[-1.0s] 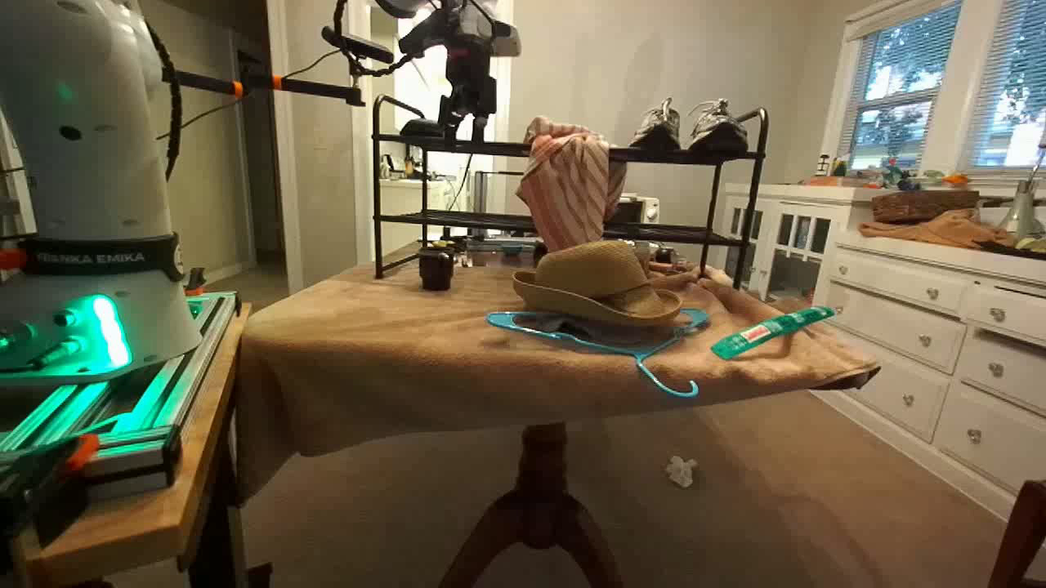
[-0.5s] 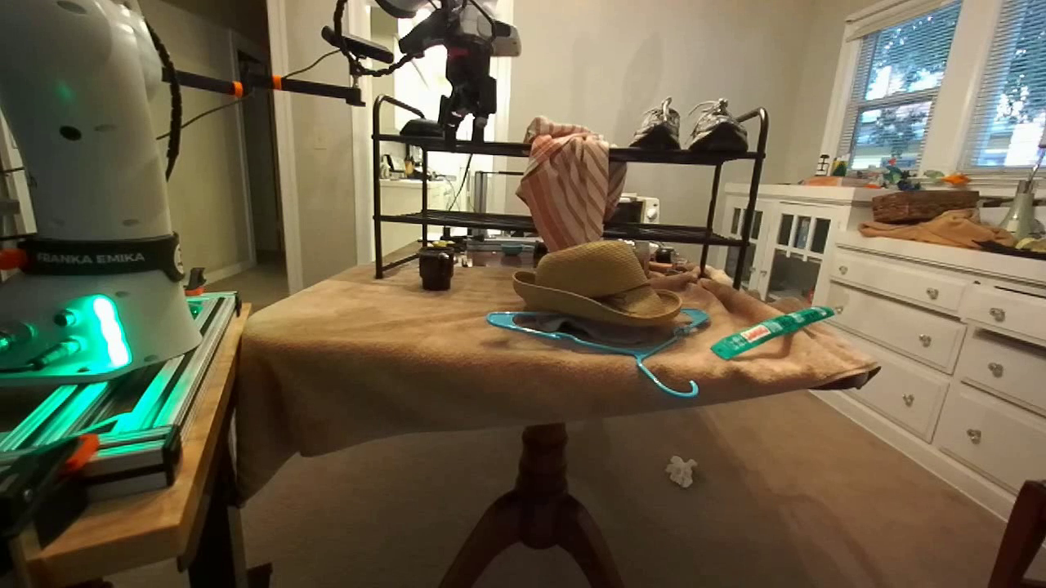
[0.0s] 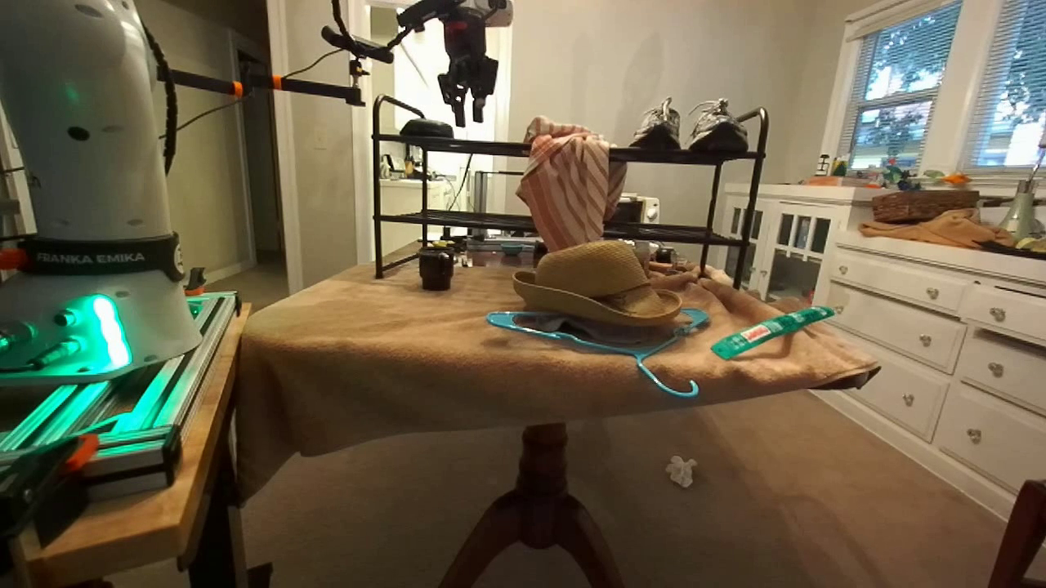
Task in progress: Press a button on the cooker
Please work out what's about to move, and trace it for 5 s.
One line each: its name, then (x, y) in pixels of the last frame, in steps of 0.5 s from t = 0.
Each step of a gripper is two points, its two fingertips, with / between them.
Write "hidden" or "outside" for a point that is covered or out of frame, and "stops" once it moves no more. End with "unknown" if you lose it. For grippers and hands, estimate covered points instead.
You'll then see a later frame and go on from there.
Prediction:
gripper: (480, 123)/(463, 128) (475, 103)/(475, 103) (458, 92)/(458, 92) (441, 95)/(440, 95) (431, 104)/(431, 104) (428, 109)/(427, 109) (433, 116)/(433, 116) stops

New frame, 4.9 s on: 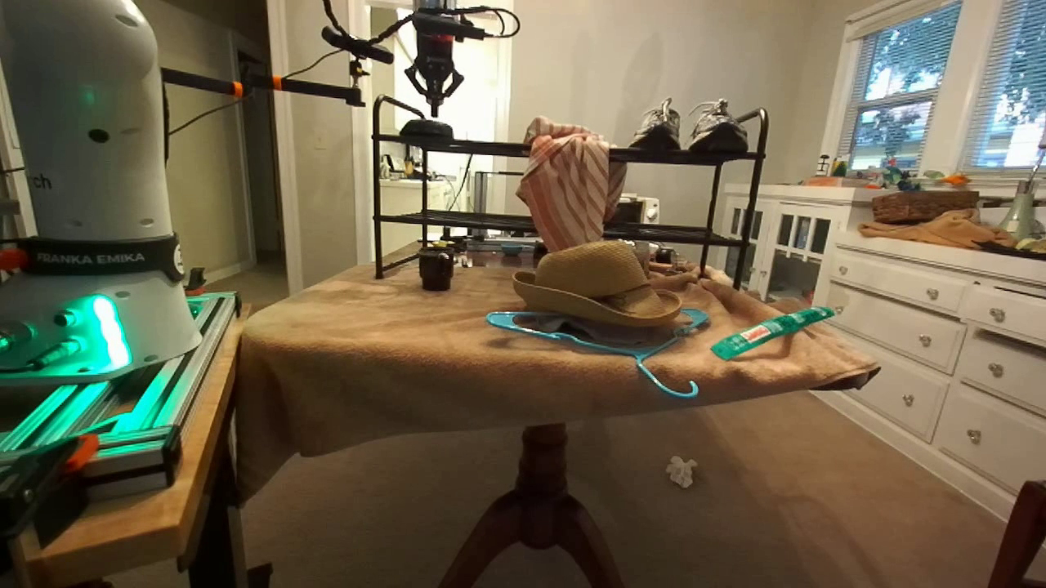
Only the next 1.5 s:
gripper: (436, 118)/(436, 118) (456, 87)/(456, 88) (479, 62)/(455, 63) (508, 46)/(463, 52)

